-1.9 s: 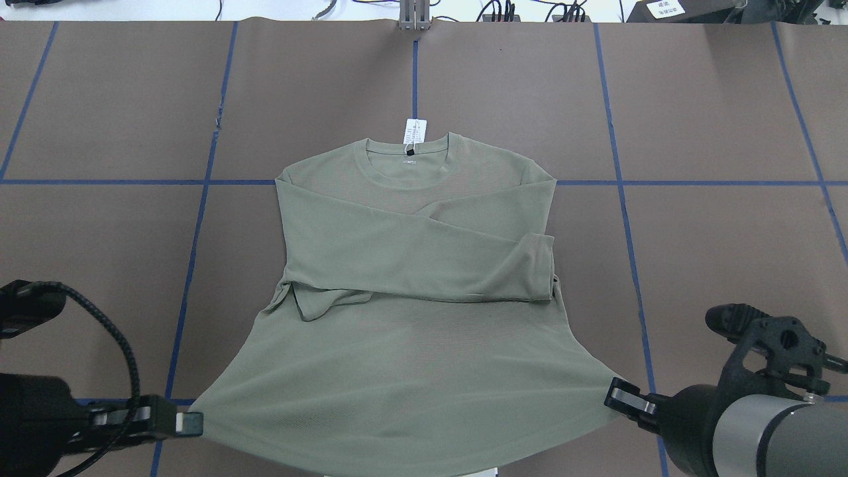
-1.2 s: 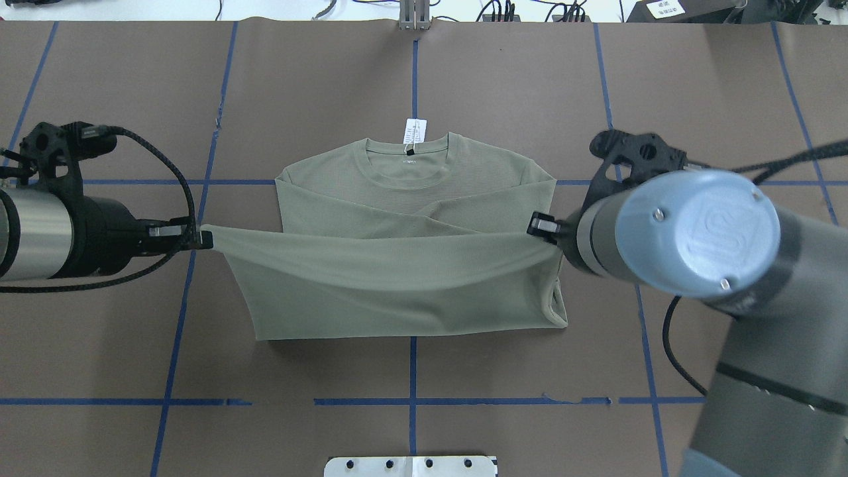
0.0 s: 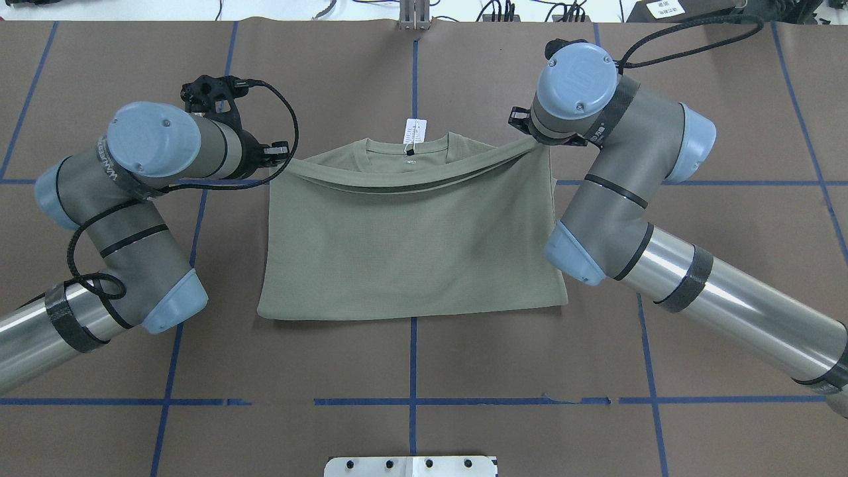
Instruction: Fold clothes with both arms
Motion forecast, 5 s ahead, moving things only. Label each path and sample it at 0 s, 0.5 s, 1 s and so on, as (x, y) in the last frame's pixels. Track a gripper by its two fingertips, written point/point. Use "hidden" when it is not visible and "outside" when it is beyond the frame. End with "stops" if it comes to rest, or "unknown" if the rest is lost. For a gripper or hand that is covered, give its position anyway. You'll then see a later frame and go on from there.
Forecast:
olive green long-sleeve shirt: (412, 232) (413, 230) (413, 227) (413, 227) (415, 228) (415, 228) (415, 228) (415, 228) (415, 228) (411, 227) (377, 218)
robot's left gripper: (273, 160)/(274, 160) (275, 155)/(276, 155) (272, 150)/(273, 150) (268, 147)/(269, 147) (256, 144)/(287, 144) (239, 172)/(285, 173) (247, 250)/(285, 244) (266, 284)/(296, 277) (272, 287)/(295, 282) (277, 287)/(278, 287) (224, 233)/(225, 232)
robot's right gripper: (541, 137)/(543, 137) (547, 134)/(549, 134) (551, 138)/(553, 138) (548, 139)/(550, 139) (538, 134)/(565, 139) (541, 129)/(591, 132) stops

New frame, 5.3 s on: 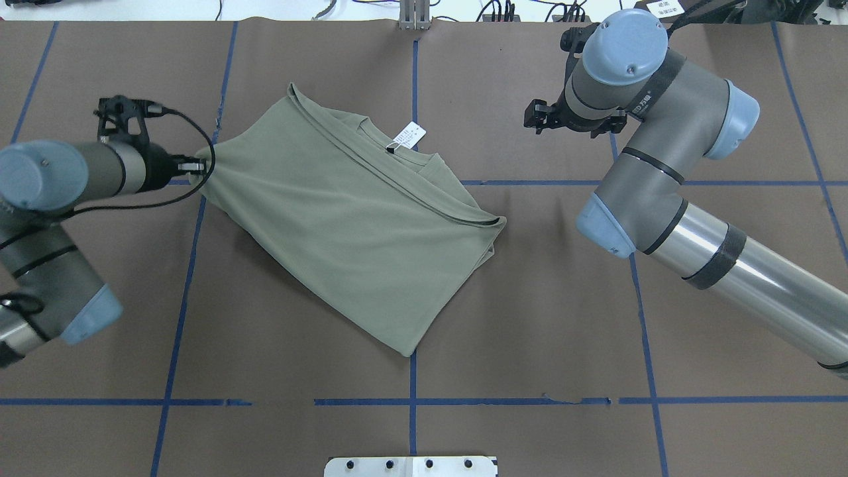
olive green long-sleeve shirt: (358, 213) (327, 178) (318, 172) (318, 172) (318, 172) (318, 172) (318, 172) (326, 176) (378, 205) (406, 221) (413, 225)
robot's left gripper: (203, 161)/(204, 161) (218, 72)/(219, 72) (202, 53)/(226, 59) (187, 64)/(231, 76) (189, 66)/(232, 78) (189, 67)/(232, 79) (188, 70)/(231, 81) (191, 70)/(233, 82) stops
robot's right gripper: (539, 129)/(589, 133) (534, 130)/(584, 133) (494, 134)/(542, 140) (414, 137)/(448, 147) (396, 154)/(425, 162) (402, 162)/(426, 168) (412, 163)/(413, 164) (422, 172)/(423, 172) (476, 230)/(477, 230) (516, 261)/(519, 262) (476, 273)/(515, 274)

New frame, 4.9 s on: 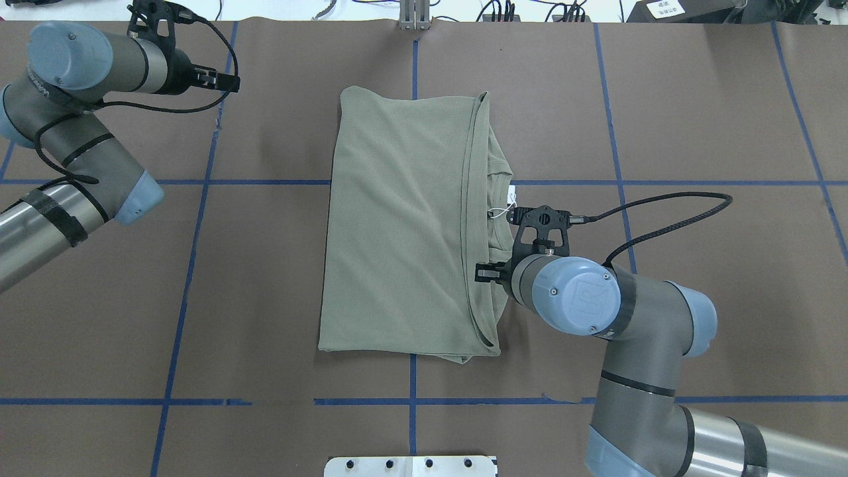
robot's left gripper: (195, 72)/(238, 83) (196, 72)/(238, 83) (203, 79)/(245, 89) (206, 84)/(247, 94) (207, 87)/(248, 97) (206, 93)/(247, 103) (209, 96)/(249, 106) (209, 96)/(250, 106) (219, 100)/(259, 107) (246, 161)/(284, 156) (257, 278)/(296, 262)
robot's right gripper: (490, 269)/(520, 271) (462, 300)/(513, 293) (461, 343)/(510, 329) (475, 343)/(497, 336) (487, 333)/(488, 333) (490, 326)/(491, 326) (500, 349)/(502, 350) (488, 365)/(514, 371) (466, 318)/(518, 327) (465, 296)/(512, 310) (497, 291)/(537, 312)

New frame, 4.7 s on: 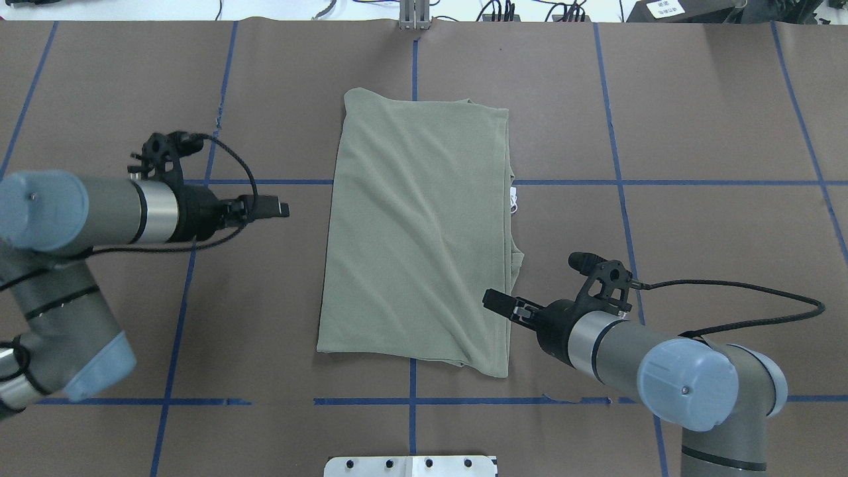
robot's left gripper: (249, 216)/(288, 207) (271, 305)/(305, 283) (305, 331)/(336, 305) (313, 346)/(345, 321) (319, 355)/(351, 330) (329, 353)/(356, 333) (344, 341)/(345, 340) stops
robot's right gripper: (484, 296)/(528, 312) (499, 288)/(539, 310) (501, 287)/(540, 309) (502, 286)/(541, 308) (502, 286)/(542, 308) (502, 286)/(541, 308) (497, 286)/(536, 311) (459, 300)/(499, 332) (458, 318)/(498, 348) (457, 321)/(497, 350) (453, 323)/(488, 348)

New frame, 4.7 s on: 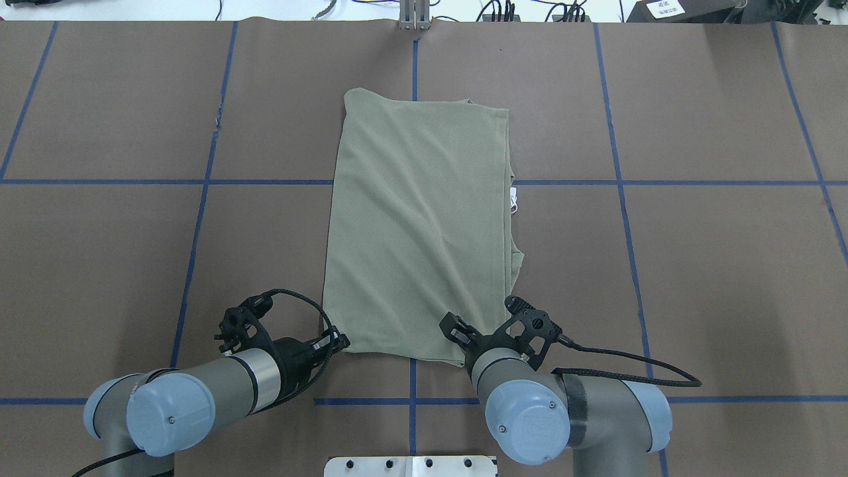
olive green long-sleeve shirt: (420, 232) (421, 230) (422, 229) (421, 237) (419, 256) (417, 274) (417, 277) (418, 274) stops
robot's left gripper: (346, 340)/(347, 339) (346, 340)/(347, 339) (348, 338)/(349, 337) (337, 352)/(339, 351) (322, 365)/(323, 364) (343, 298)/(345, 297) (332, 241)/(334, 241) (336, 216)/(338, 215) (333, 210)/(338, 209) (305, 199)/(352, 193) (304, 197)/(353, 192)
robot's right gripper: (455, 322)/(494, 350) (455, 327)/(480, 345) (464, 327)/(467, 329) (478, 333)/(481, 335) (490, 338)/(493, 340) (468, 284)/(472, 286) (472, 254)/(475, 256) (460, 231)/(463, 233) (466, 214)/(478, 220) (435, 203)/(478, 220) (419, 267)/(469, 275)

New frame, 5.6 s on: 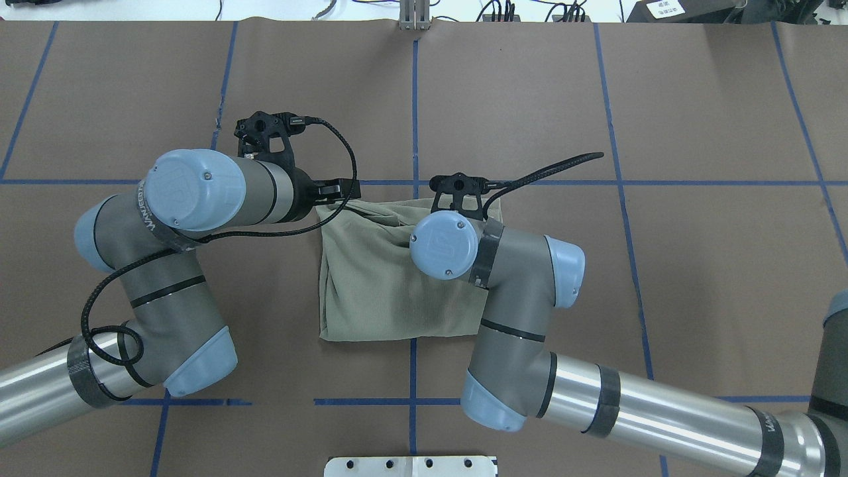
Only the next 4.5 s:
robot's left gripper: (303, 198)/(352, 192) (303, 198)/(352, 192) (303, 199)/(352, 193) (303, 199)/(352, 194) (303, 206)/(351, 200) (304, 207)/(352, 201) (302, 207)/(350, 201) (298, 212)/(345, 206) (304, 214)/(350, 207) (308, 218)/(353, 213)
robot's right gripper: (441, 238)/(489, 241) (497, 160)/(544, 157) (461, 155)/(509, 159) (433, 187)/(472, 197) (443, 192)/(468, 197) (460, 189)/(462, 190) (478, 174)/(478, 174) (468, 162)/(490, 165) (462, 137)/(512, 142) (470, 136)/(520, 139)

